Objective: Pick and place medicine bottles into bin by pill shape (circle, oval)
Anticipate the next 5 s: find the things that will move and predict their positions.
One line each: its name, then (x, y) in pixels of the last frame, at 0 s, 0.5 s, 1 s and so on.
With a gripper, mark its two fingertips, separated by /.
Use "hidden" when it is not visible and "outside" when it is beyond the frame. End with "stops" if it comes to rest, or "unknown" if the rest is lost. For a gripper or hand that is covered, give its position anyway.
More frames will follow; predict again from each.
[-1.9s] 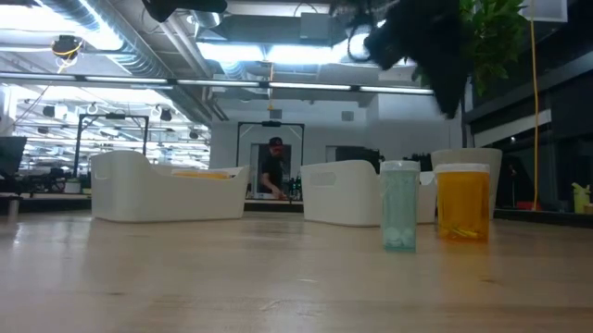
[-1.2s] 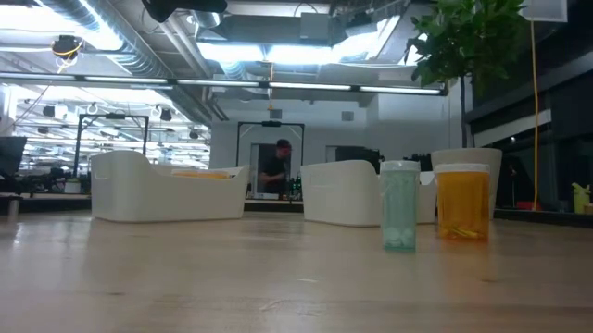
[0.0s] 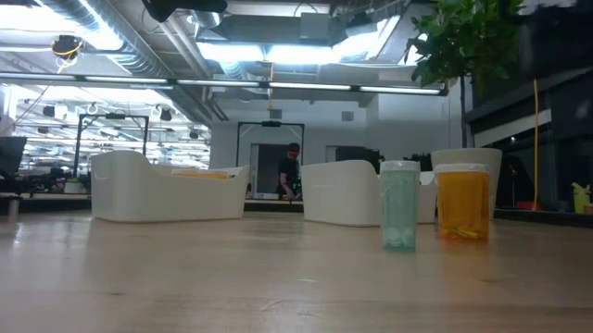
orange pill bottle with white cap: (462, 203) (462, 203) (448, 203) (392, 201) (342, 199) (326, 199) (320, 199) stops
robot's right gripper: outside (564, 224)/(553, 212) (479, 216)/(472, 207) (414, 204)/(411, 198) (356, 183)/(360, 182) (337, 174)/(344, 175) (347, 153)/(354, 158) (495, 137)/(489, 135) (579, 165)/(572, 158) (568, 225)/(566, 220) (502, 201)/(512, 196)

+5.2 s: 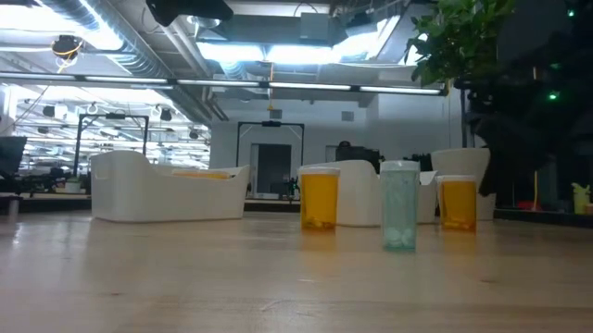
orange pill bottle with white cap: (458, 203) (446, 202) (435, 202) (418, 201) (382, 200) (340, 199) (309, 199) stops
robot's left gripper: (232, 14)/outside (232, 14)/outside (232, 13)/outside (232, 13)/outside (232, 13)/outside (232, 13)/outside (232, 13)/outside (232, 13)/outside (246, 10)/outside (285, 93)/(296, 73) (316, 111)/(329, 84)
robot's right gripper: (484, 193)/(494, 191) (461, 187)/(470, 184) (449, 184)/(456, 185) (436, 194)/(441, 198) (400, 201)/(407, 206) (350, 200)/(360, 206) (333, 193)/(343, 199) (398, 152)/(405, 160) (526, 60)/(518, 79) (552, 36)/(536, 58) (552, 38)/(537, 60)

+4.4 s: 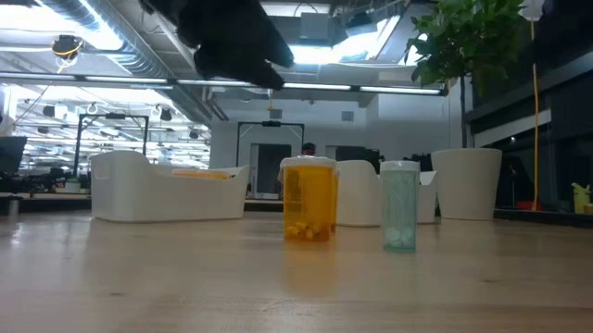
orange pill bottle with white cap: (309, 199) (309, 199) (309, 199) (309, 199) (309, 199) (310, 199) (310, 199) (311, 199) (311, 198) (260, 136) (182, 105)
robot's left gripper: (284, 84)/(293, 63) (312, 113)/(325, 88) (326, 103)/(342, 69) (309, 121)/(330, 87) (291, 141)/(307, 126) (297, 166)/(315, 160) (298, 170)/(317, 164) (307, 183)/(329, 179) (310, 182)/(328, 178) (265, 113)/(277, 103) (182, 96)/(191, 96)
robot's right gripper: (552, 35)/(536, 58) (552, 38)/(537, 60) (550, 37)/(536, 59) (549, 37)/(535, 59) (549, 36)/(535, 58) (558, 44)/(542, 66) (558, 44)/(542, 66) (558, 42)/(542, 65) (558, 42)/(542, 65) (561, 52)/(544, 73) (568, 59)/(552, 81)

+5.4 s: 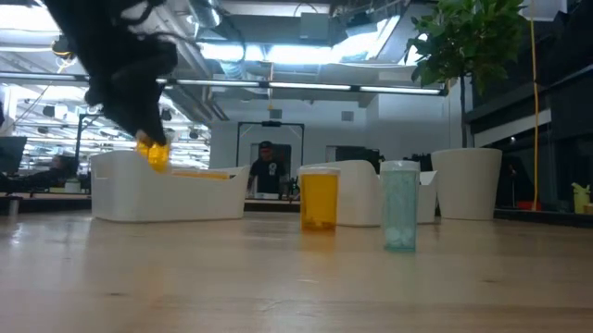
orange pill bottle with white cap: (153, 153) (154, 177) (155, 184) stops
robot's left gripper: (156, 144)/(166, 143) (155, 169)/(166, 169) (151, 173)/(164, 172) (155, 168)/(170, 168) (227, 103)/(241, 82) (280, 131)/(292, 112) (314, 109)/(328, 97) (318, 114)/(332, 98) (319, 148)/(336, 143) (317, 161)/(336, 157) (318, 174)/(338, 174)

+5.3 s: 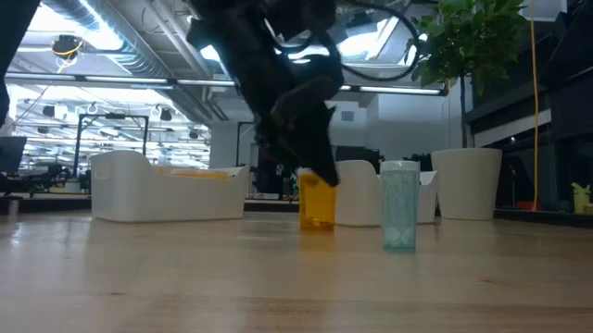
orange pill bottle with white cap: (317, 198) (316, 196) (246, 117) (184, 134) (178, 156) (174, 173) (176, 182) stops
robot's left gripper: (315, 185)/(335, 187) (318, 188)/(333, 188) (254, 116)/(260, 111) (192, 129)/(196, 127) (183, 161)/(189, 160) (178, 172)/(185, 172) (181, 171)/(190, 170) (214, 131)/(227, 119) (197, 49)/(170, 24) (168, 63)/(148, 42) (157, 60)/(138, 35)
robot's right gripper: (573, 59)/(556, 82) (573, 59)/(556, 82) (573, 58)/(556, 81) (571, 54)/(554, 79) (570, 54)/(553, 79) (570, 55)/(553, 79) (570, 55)/(553, 79) (566, 54)/(551, 78) (540, 39)/(529, 65) (530, 22)/(520, 53) (515, 31)/(506, 58)

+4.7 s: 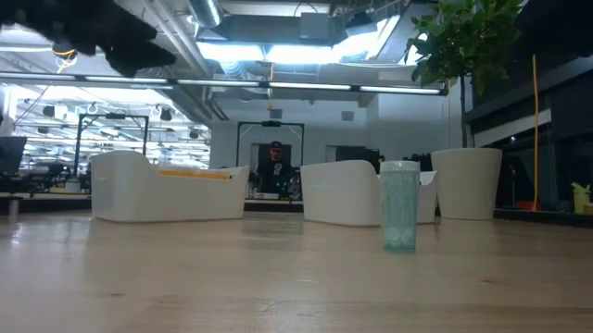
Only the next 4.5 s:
robot's left gripper: (175, 58)/(156, 35) (146, 59)/(127, 32) (149, 81)/(127, 57) (149, 77)/(124, 51) stops
robot's right gripper: (529, 23)/(519, 54) (515, 34)/(505, 60) (515, 31)/(505, 58) (515, 31)/(505, 58) (514, 31)/(504, 57) (474, 22)/(470, 46) (449, 90)/(435, 111) (448, 182)/(434, 192) (428, 204)/(411, 207) (407, 187)/(391, 192)

